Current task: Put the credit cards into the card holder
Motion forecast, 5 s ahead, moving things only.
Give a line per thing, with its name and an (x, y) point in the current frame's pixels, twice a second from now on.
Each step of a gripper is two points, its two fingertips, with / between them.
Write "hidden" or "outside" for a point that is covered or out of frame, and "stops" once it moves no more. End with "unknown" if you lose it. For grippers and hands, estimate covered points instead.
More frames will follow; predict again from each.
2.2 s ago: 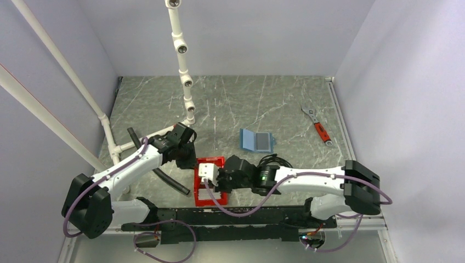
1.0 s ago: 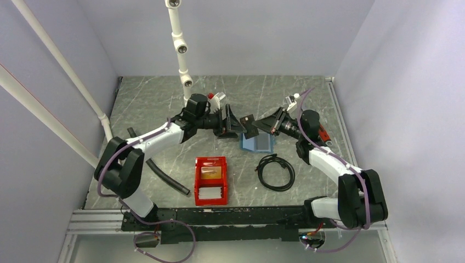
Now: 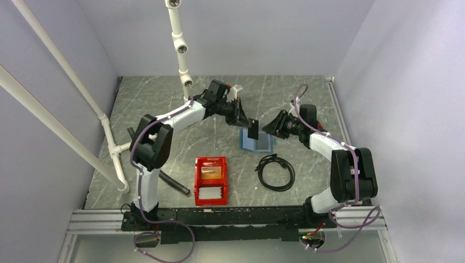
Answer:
black credit card: (253, 129) (246, 144) (250, 143) stops
robot's left gripper: (251, 127)/(251, 127) (246, 141)/(246, 141) (250, 139)/(250, 139) stops
robot's right gripper: (263, 129)/(266, 131) (268, 144)/(268, 144) stops

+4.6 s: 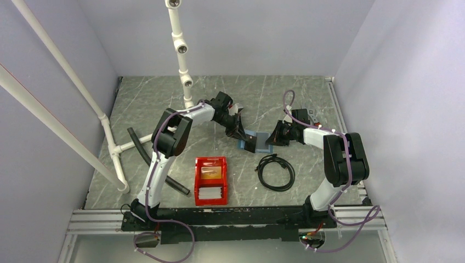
black credit card: (250, 143) (252, 142) (252, 141) (252, 139) (254, 139) (256, 140) (259, 140) stops
robot's left gripper: (248, 141)/(248, 141) (251, 139)/(251, 139) (251, 138)/(251, 138) (251, 136)/(251, 136) (252, 138)/(252, 138) (255, 137)/(255, 137) (255, 139)/(259, 137) (256, 139)/(262, 139) (257, 139)/(264, 139) (257, 140)/(270, 142) (256, 141)/(267, 143)

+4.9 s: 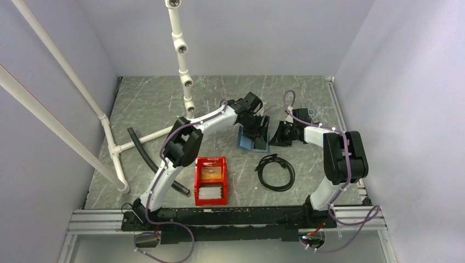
robot's left gripper: (255, 141)/(267, 142) (256, 141)/(270, 144) (256, 131)/(268, 129) (230, 137)/(242, 139) (191, 164)/(205, 159) (194, 167)/(204, 163) (191, 170)/(199, 166) (190, 170)/(199, 166) (196, 167)/(198, 166) stops
robot's right gripper: (269, 143)/(269, 143) (269, 143)/(269, 143) (270, 143)/(270, 143) (266, 131)/(271, 131) (217, 171)/(223, 156) (206, 195)/(210, 179) (205, 198)/(210, 181) (202, 200)/(206, 183) (204, 202)/(207, 186) (201, 203)/(203, 187) (204, 202)/(204, 191)

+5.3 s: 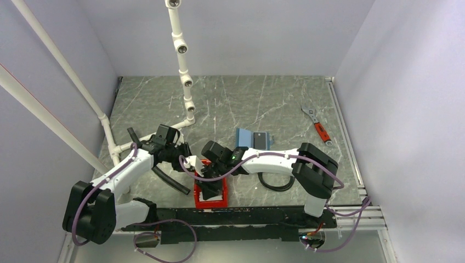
red plastic bin: (211, 185) (211, 185) (210, 185) (212, 184) (212, 177) (212, 171) stops
black credit card: hidden hidden hidden hidden hidden (211, 179) (248, 147) (261, 140) stops
robot's left gripper: (196, 169)/(198, 168) (196, 169)/(198, 168) (196, 170)/(198, 169) (196, 170)/(198, 169) (196, 164)/(198, 163) (196, 160)/(197, 159) (191, 158)/(201, 154) (207, 140)/(219, 140) (250, 137)/(250, 137) (243, 140)/(243, 140) (243, 141)/(243, 141)
robot's right gripper: (204, 199)/(204, 192) (205, 199)/(205, 192) (204, 196)/(205, 193) (204, 193)/(204, 193) (203, 185)/(203, 185) (202, 177)/(202, 177) (248, 127)/(248, 127) (263, 134)/(263, 134) (262, 132)/(262, 132) stops

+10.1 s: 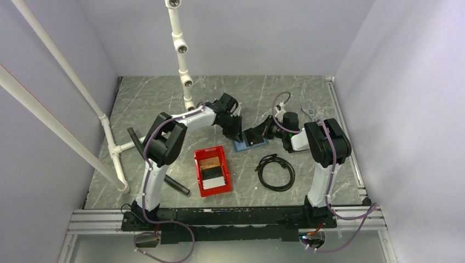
blue card holder: (249, 139) (249, 139) (252, 141) (255, 142) (258, 147) (259, 150) (261, 149) (258, 144) stops
black credit card: (257, 137) (257, 137) (260, 139) (263, 142) (266, 146) (266, 147) (269, 147) (266, 145) stops
black credit card: (254, 136) (254, 136) (253, 139) (252, 142) (254, 148) (254, 150) (256, 148) (252, 142) stops
robot's left gripper: (240, 141)/(242, 141) (231, 138)/(231, 138) (234, 138)/(234, 138) (237, 138)/(237, 138) (238, 140)/(238, 140) (236, 141)/(240, 141) (248, 154)/(248, 154) (243, 146)/(243, 146) (241, 143)/(243, 143) (243, 138)/(244, 138) (244, 138)/(247, 138)
robot's right gripper: (251, 130)/(251, 130) (252, 130)/(252, 130) (247, 133)/(247, 134) (249, 134)/(254, 136) (249, 141)/(258, 142) (253, 140)/(262, 140) (255, 149)/(262, 150) (250, 143)/(256, 145) (253, 139)/(259, 141) (256, 142)/(257, 143) (257, 143)/(257, 143)

